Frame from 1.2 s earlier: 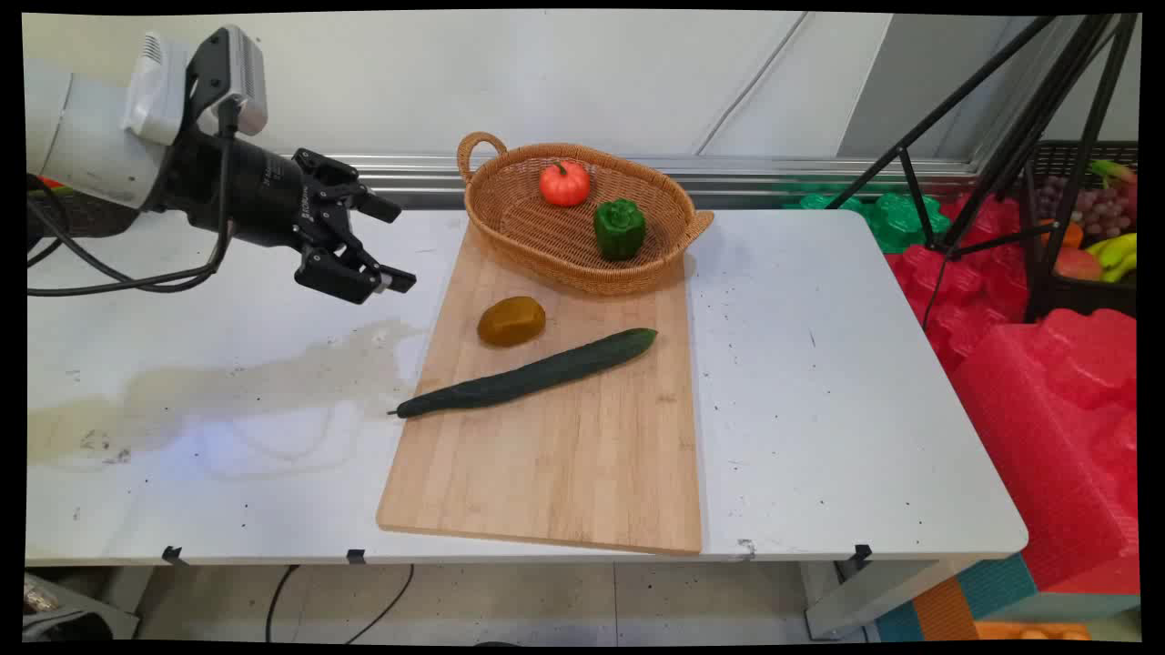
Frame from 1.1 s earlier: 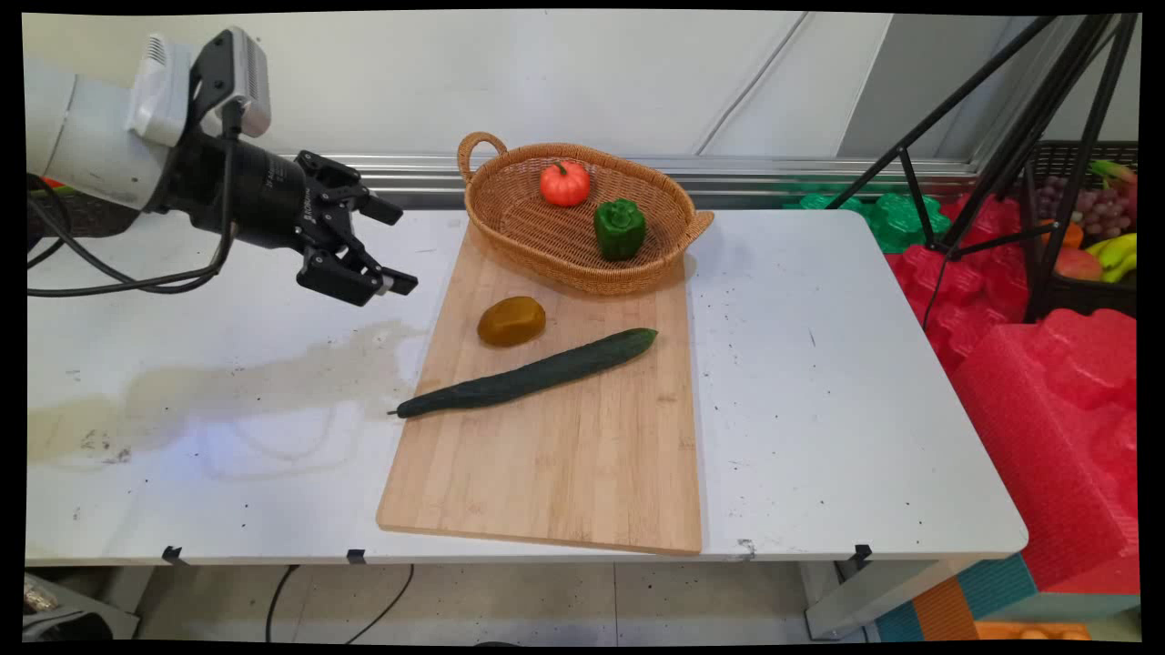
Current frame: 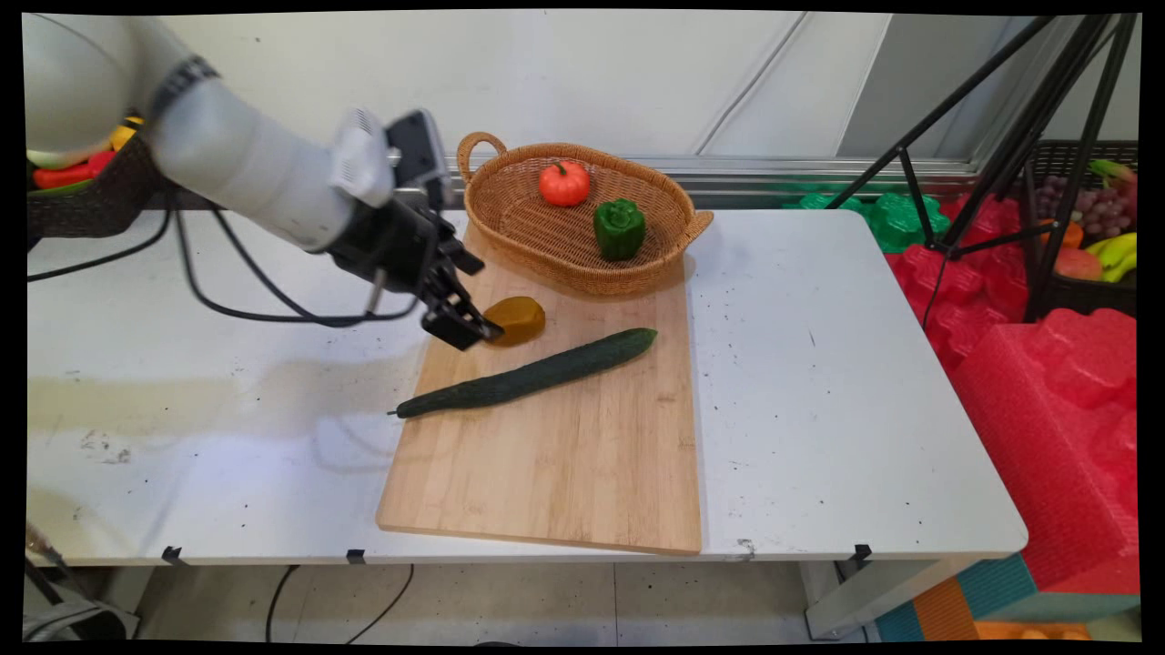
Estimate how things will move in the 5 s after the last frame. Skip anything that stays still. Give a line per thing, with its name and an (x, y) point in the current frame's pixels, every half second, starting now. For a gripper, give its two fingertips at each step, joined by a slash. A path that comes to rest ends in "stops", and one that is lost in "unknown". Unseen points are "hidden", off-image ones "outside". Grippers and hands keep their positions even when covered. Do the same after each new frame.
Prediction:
long green cucumber: (530, 377) (530, 377) (530, 377) (529, 377) (530, 368) (544, 302) (540, 227) (536, 151) (540, 138) (547, 156) (553, 175)
black robot gripper: (501, 335)/(482, 267) (536, 375)/(516, 312) (544, 395)/(524, 341) (542, 397)/(525, 355) (534, 381)/(525, 354) (551, 315)/(540, 290) (546, 240)/(537, 215) (541, 165)/(533, 140) (542, 151)/(536, 126) (547, 169)/(543, 144) (552, 186)/(550, 162)

